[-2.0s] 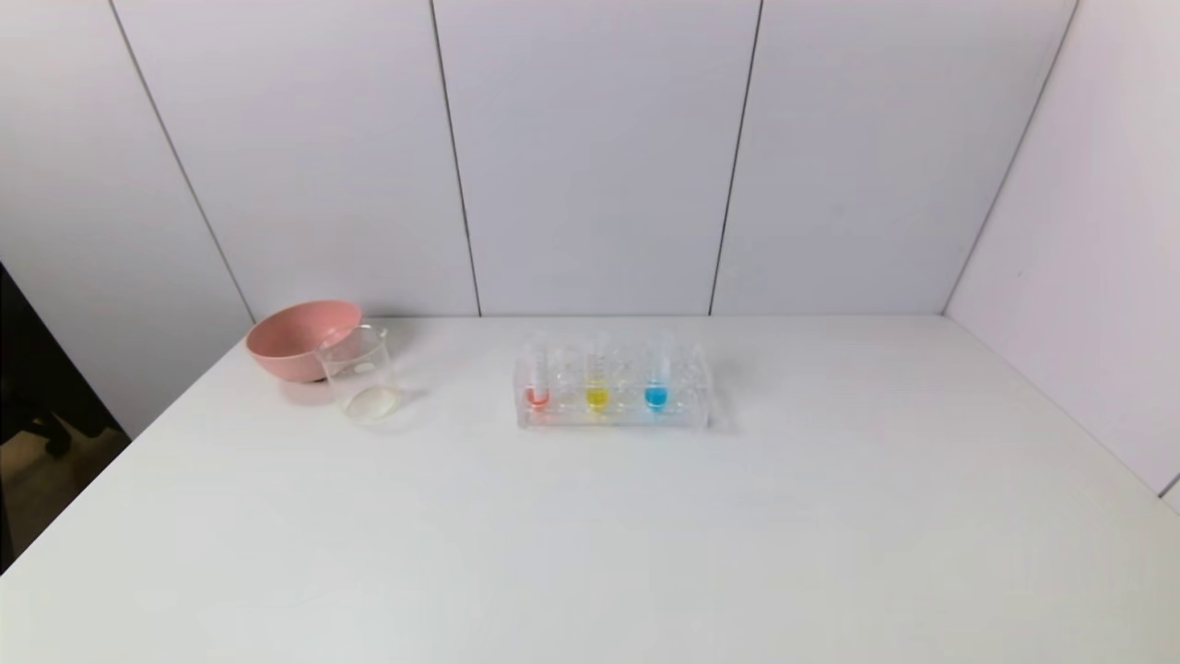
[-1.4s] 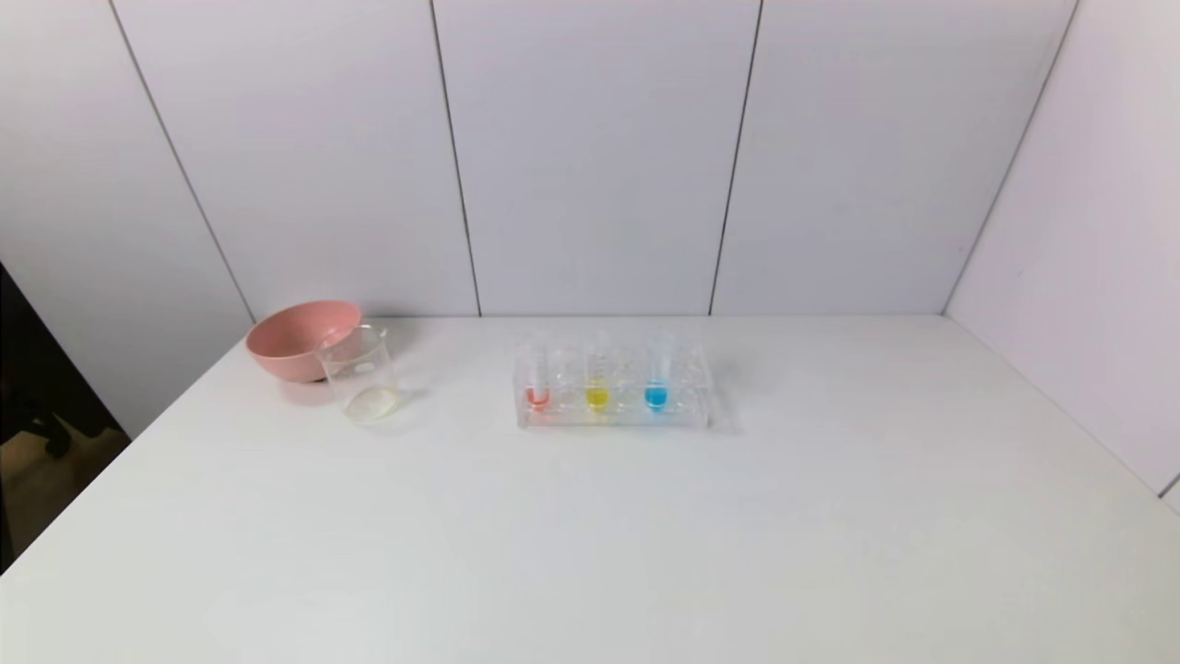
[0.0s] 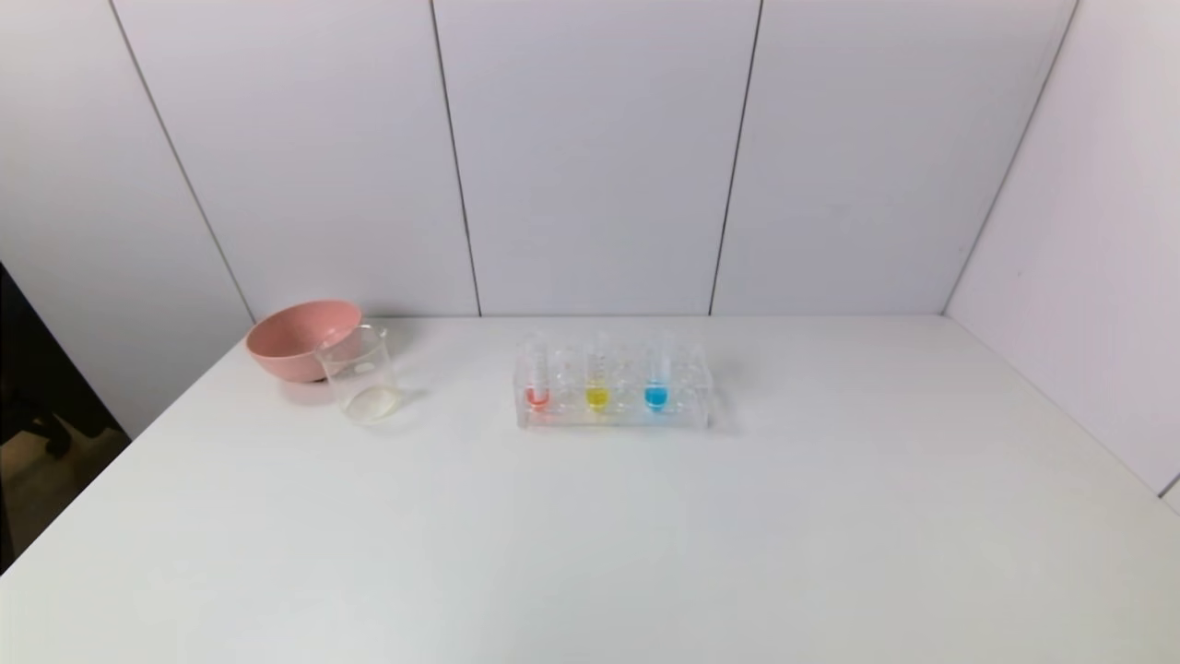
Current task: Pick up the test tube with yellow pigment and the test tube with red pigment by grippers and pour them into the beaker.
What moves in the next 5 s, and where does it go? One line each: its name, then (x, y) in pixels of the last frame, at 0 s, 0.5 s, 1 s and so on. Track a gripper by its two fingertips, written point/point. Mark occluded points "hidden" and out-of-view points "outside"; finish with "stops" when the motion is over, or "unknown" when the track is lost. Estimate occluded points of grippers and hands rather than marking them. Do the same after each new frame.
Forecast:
test tube with red pigment: (537, 373) (537, 373) (537, 373) (537, 373) (537, 373) hidden hidden hidden hidden (505, 330) (429, 332)
robot's left gripper: outside (151, 382)/(235, 416) (377, 354)/(453, 386) (442, 356)/(534, 362) (464, 350)/(551, 351) (483, 355)/(564, 353) (491, 356)/(566, 355) (522, 358)/(545, 358) (527, 320)/(545, 321) (514, 292)/(534, 294) (381, 299)/(400, 302)

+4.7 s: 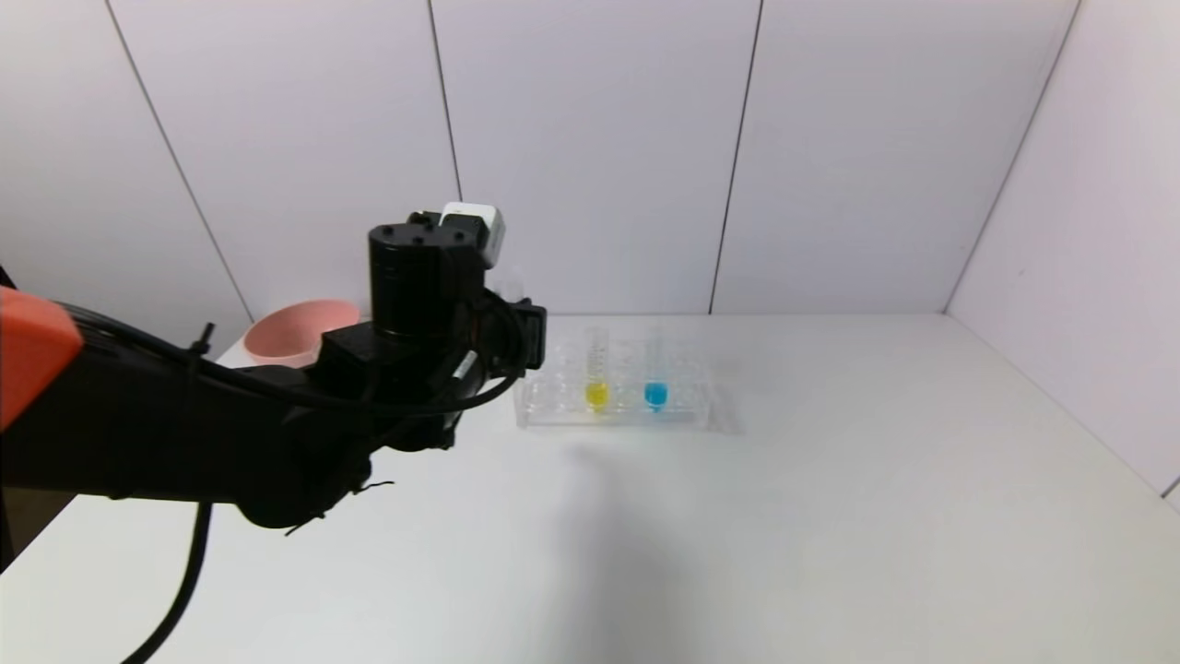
test tube with red pigment: (505, 330) (391, 334) (277, 337) (267, 332) (265, 330) (265, 332) (272, 330) (269, 333) (265, 336) (274, 328) (267, 323)
robot's left gripper: (496, 299)/(516, 301) (318, 303)/(337, 307) (253, 314)/(268, 323) (264, 308)/(277, 319) (267, 309)/(277, 321) (268, 312)/(276, 326) (280, 310)/(285, 326) (281, 315)/(285, 331) (272, 320)/(274, 337) (280, 311)/(282, 329) (278, 306)/(278, 324)

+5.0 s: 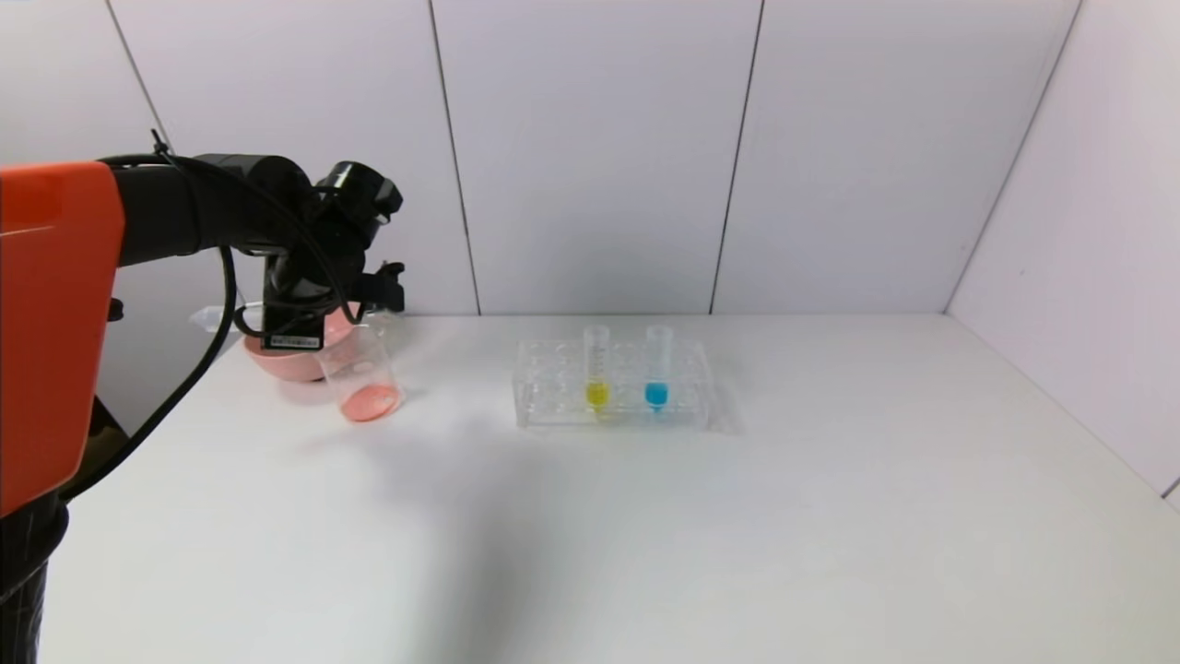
test tube with red pigment: (267, 323) (287, 312) (306, 301) (271, 239) (234, 251) (233, 265) (273, 282) (301, 307) (312, 325) (321, 339) (321, 339)
robot's left gripper: (278, 306)/(278, 324) (286, 291)/(289, 308) (305, 274)/(320, 284) (247, 214)/(269, 213) (202, 230)/(227, 227) (232, 253)/(254, 250) (269, 258)/(287, 255) (283, 269)/(310, 265) (254, 277)/(328, 266) (250, 280)/(335, 273) (327, 338)/(408, 364)

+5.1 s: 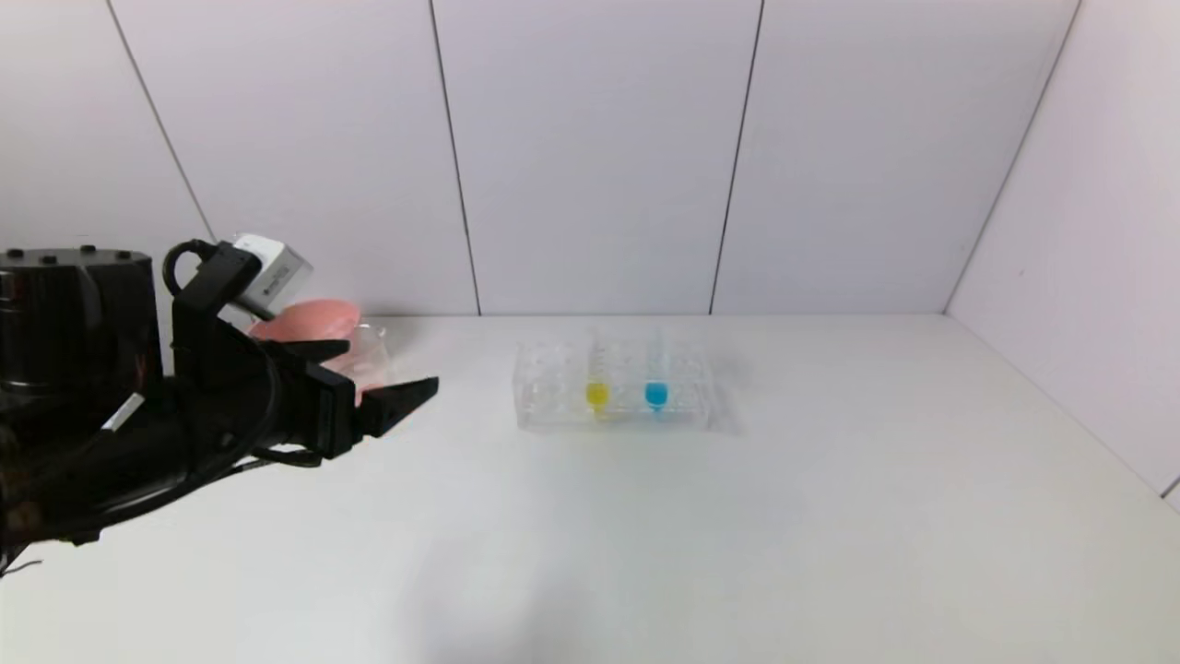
robot's left gripper: (342, 348)/(424, 380) (416, 382)/(516, 405) (498, 374)/(599, 388) (557, 365)/(647, 371) (557, 357)/(638, 360) (556, 344)/(634, 344) (554, 343)/(628, 343) (579, 341)/(607, 341) (584, 339)/(603, 338) (584, 291)/(604, 291) (576, 266)/(597, 266)

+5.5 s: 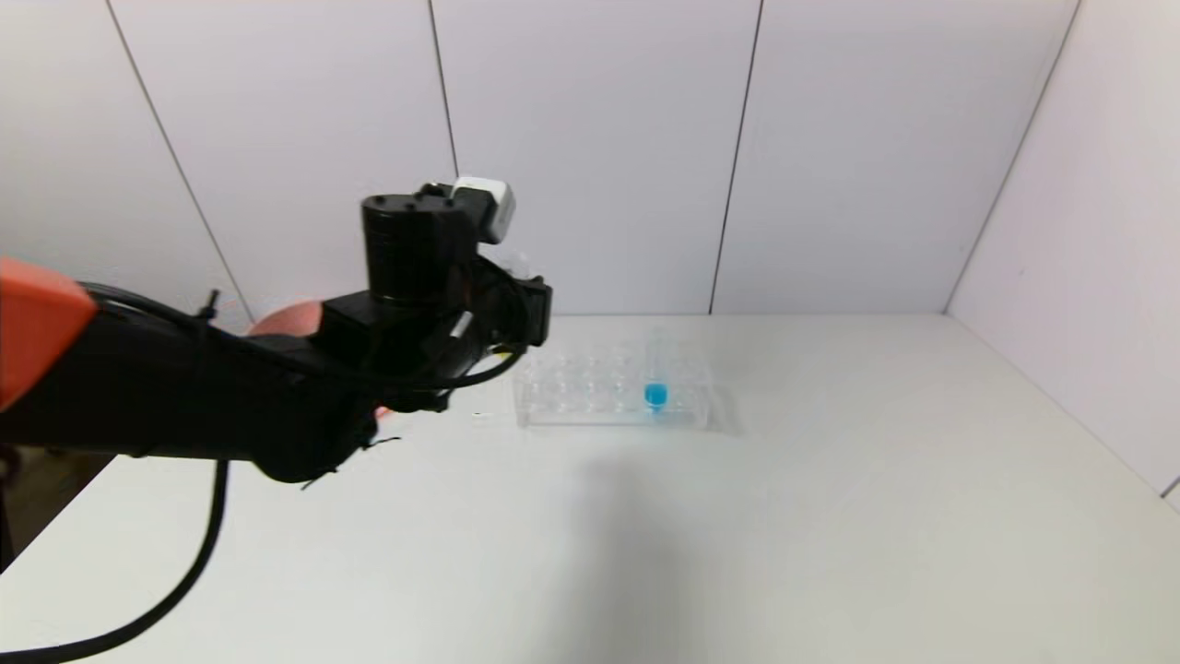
test tube with yellow pigment: (511, 310) (326, 311) (240, 330) (245, 325) (245, 327) (259, 322) (267, 324) (267, 326) (266, 333) stops
robot's left gripper: (492, 275)/(513, 279) (308, 281)/(328, 286) (253, 297)/(271, 304) (267, 298)/(281, 308) (278, 302)/(289, 314) (288, 306)/(297, 319) (295, 312)/(301, 328) (299, 314)/(303, 331) (294, 322)/(299, 339) (283, 326)/(287, 343) (293, 329)/(296, 347)

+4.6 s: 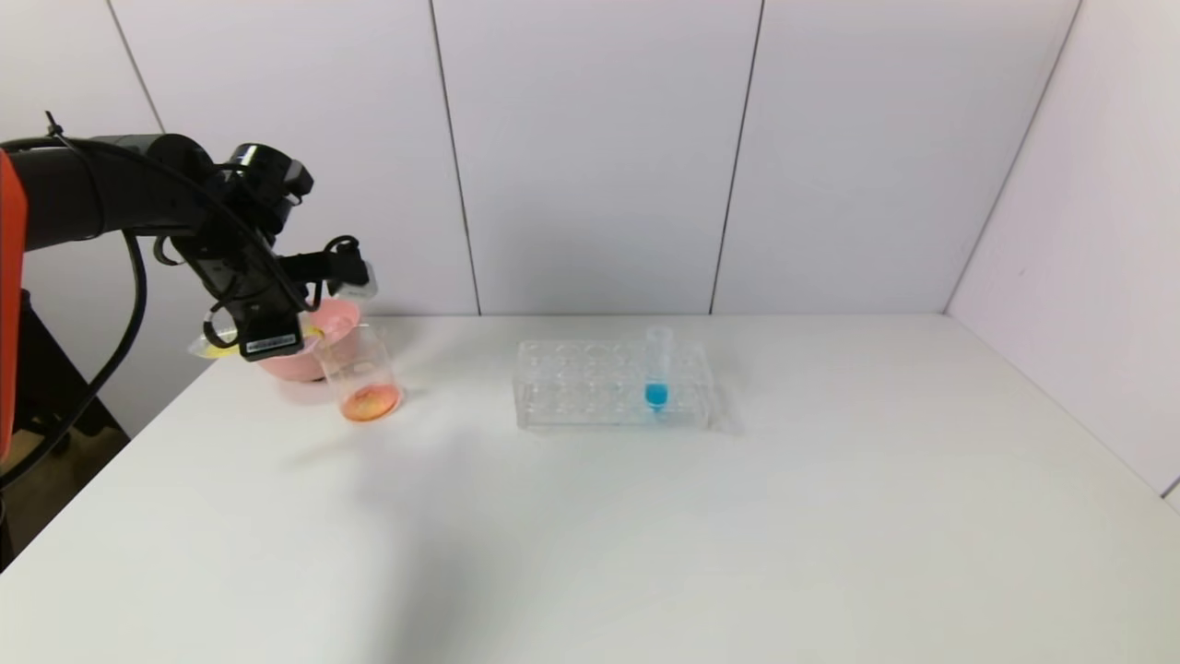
test tube with yellow pigment: (260, 339) (270, 337) (273, 335) (264, 333) (256, 330) (252, 320) (249, 296) (264, 283) (284, 288) (300, 311) (332, 330)
robot's left gripper: (286, 327)/(290, 344) (291, 330)/(293, 348) (296, 330)/(297, 349) (275, 320)/(280, 339) (282, 308)/(300, 319) (256, 287)/(281, 289) (228, 266)/(253, 262) (246, 251)/(268, 246) (264, 262)/(284, 258) (262, 263)/(293, 256) (222, 234)/(300, 214)

